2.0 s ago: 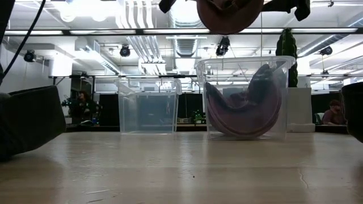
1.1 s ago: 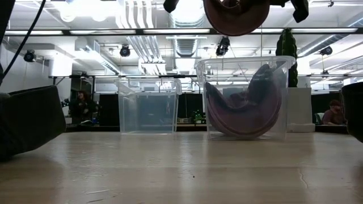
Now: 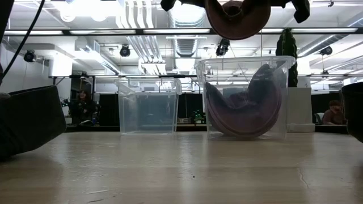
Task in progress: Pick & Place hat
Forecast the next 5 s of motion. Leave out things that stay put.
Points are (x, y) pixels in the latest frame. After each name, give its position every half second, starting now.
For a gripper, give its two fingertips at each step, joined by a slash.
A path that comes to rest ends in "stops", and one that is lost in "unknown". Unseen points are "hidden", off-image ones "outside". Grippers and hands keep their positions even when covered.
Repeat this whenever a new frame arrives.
pink cloth hat: (238, 16) (240, 28) (233, 42) (236, 56) (240, 71) (241, 80) (242, 84) (242, 85) (242, 85) (242, 88) (243, 92)
robot's left gripper: (204, 3)/outside outside (151, 2)/outside (128, 26)/(135, 23) (111, 28)/(118, 24) (111, 27)/(116, 24) (113, 25)/(118, 22) (116, 21)/(120, 19) stops
robot's right gripper: (252, 5)/(252, 5) (257, 21)/(257, 21) (247, 35)/(247, 35) (251, 54)/(251, 54) (251, 55)/(251, 55) (249, 53)/(254, 58) (249, 57)/(252, 60) (253, 57)/(256, 60) (260, 40)/(263, 43) (263, 51)/(265, 52) (256, 68)/(258, 69)

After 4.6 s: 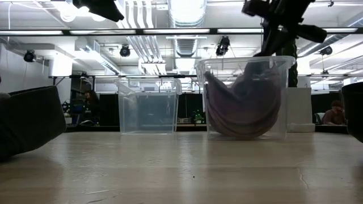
robot's left gripper: (117, 19)/(122, 16) (117, 19)/(122, 17) (116, 28)/(121, 27) (116, 28)/(121, 27) (116, 35)/(121, 30) (115, 39)/(122, 33) (116, 39)/(122, 31) stops
robot's right gripper: (262, 57)/(264, 58) (256, 73)/(258, 73) (249, 70)/(251, 70) (248, 53)/(249, 53) (263, 47)/(264, 48) outside outside outside outside outside outside

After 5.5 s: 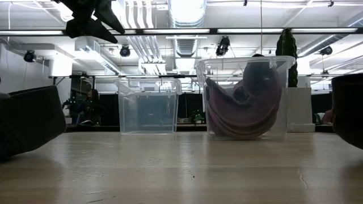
dark cloth hat: (351, 110) (351, 110) (351, 110) (351, 111) (351, 113) hidden hidden (233, 5) (202, 12) (170, 28) (153, 49)
robot's left gripper: (116, 38)/(123, 29) (116, 40)/(122, 31) (116, 44)/(122, 36) (116, 44)/(122, 35) (116, 43)/(122, 35) (115, 46)/(122, 37) (115, 46)/(122, 37) (115, 46)/(122, 38) (109, 38)/(115, 32) (103, 30)/(110, 24) (102, 29)/(109, 25)
robot's right gripper: outside outside outside outside outside outside outside (264, 3)/(264, 4) (209, 8)/(209, 9) (182, 30)/(182, 31) (161, 51)/(162, 51)

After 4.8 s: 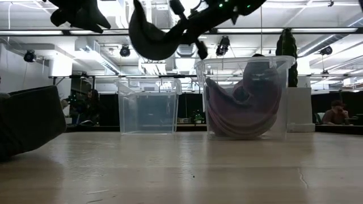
dark cloth hat: (154, 38) (151, 65) (152, 73) (152, 81) (153, 87) (153, 91) (156, 95) (156, 95) (160, 97) (163, 89) (159, 88)
clear plastic bin: (148, 106) (148, 106) (148, 106) (148, 106) (148, 106) (148, 106) (151, 106) (153, 105) (156, 105) (160, 104) (157, 104)
robot's right gripper: (167, 42)/(167, 42) (164, 66)/(164, 66) (167, 75)/(167, 75) (168, 76)/(170, 78) (166, 75)/(171, 79) (164, 74)/(169, 79) (168, 80)/(174, 85) (168, 78)/(173, 83) (168, 78)/(174, 83) (172, 68)/(178, 72) (172, 69)/(177, 73)

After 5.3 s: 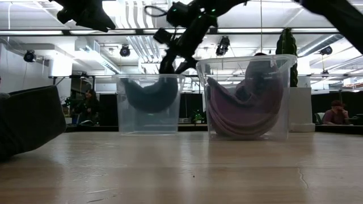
dark cloth hat: (150, 94) (148, 107) (149, 117) stops
robot's left gripper: (107, 29)/(113, 25) (107, 29)/(114, 25) (107, 29)/(113, 25) (107, 34)/(112, 30) (102, 39)/(105, 30) (99, 35)/(102, 23) (56, 42)/(60, 28) outside outside outside outside
robot's right gripper: (164, 74)/(170, 78) (167, 82)/(172, 84) (166, 75)/(170, 77) (194, 60)/(197, 61) (223, 21)/(224, 22) (247, 11)/(248, 13) (258, 13)/(258, 17) (262, 13)/(262, 17) stops

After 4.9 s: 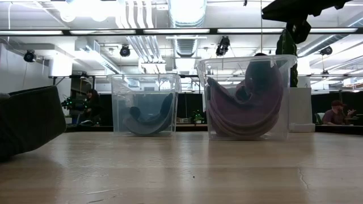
dark cloth hat: (27, 121) (27, 121) (28, 122) (30, 121) (32, 116) (43, 127) (99, 32) hidden hidden hidden (161, 1)
robot's left gripper: outside outside outside outside outside outside (10, 0)/outside outside outside outside outside

